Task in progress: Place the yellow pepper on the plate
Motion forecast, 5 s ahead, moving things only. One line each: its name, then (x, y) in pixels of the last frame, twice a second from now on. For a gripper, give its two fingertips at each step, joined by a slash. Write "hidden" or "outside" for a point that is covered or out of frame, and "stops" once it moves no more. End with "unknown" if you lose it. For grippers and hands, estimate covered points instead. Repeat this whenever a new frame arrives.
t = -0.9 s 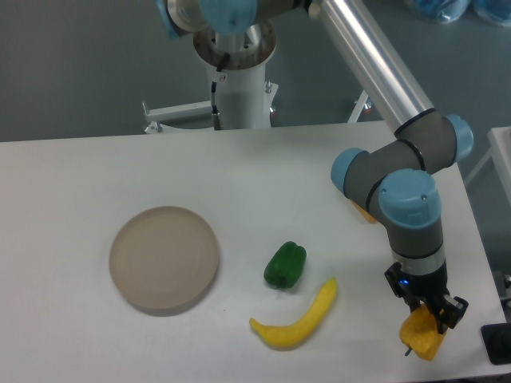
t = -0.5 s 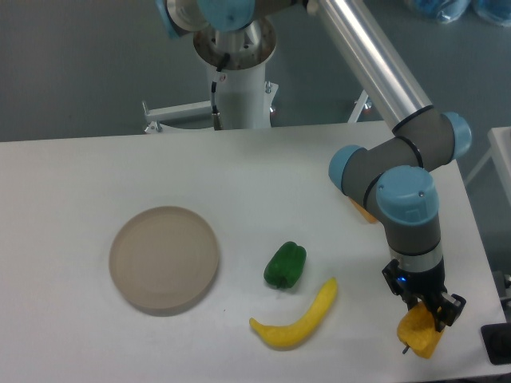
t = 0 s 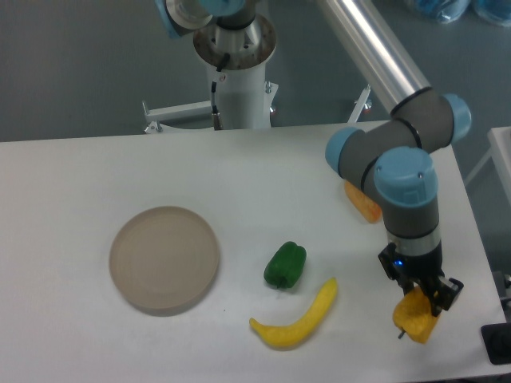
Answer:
yellow pepper: (415, 316) (373, 272) (283, 254) (213, 247) (186, 251) (170, 250) stops
gripper: (437, 314)/(419, 304) (396, 269)/(379, 260) (288, 235)/(271, 230) (225, 239)/(209, 235) (197, 245)/(182, 241) (181, 244)/(166, 239) (179, 245)/(165, 240) (182, 247)/(162, 239) (192, 246)/(153, 232) (264, 237)/(219, 228) (376, 222)/(326, 216)

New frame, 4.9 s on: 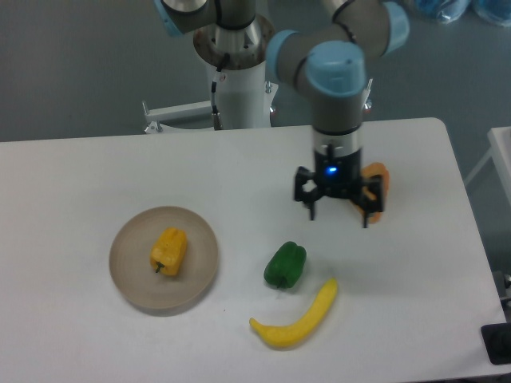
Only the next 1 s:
gripper: (365, 223)/(316, 217) (419, 223)/(371, 209) (429, 229)/(381, 214)

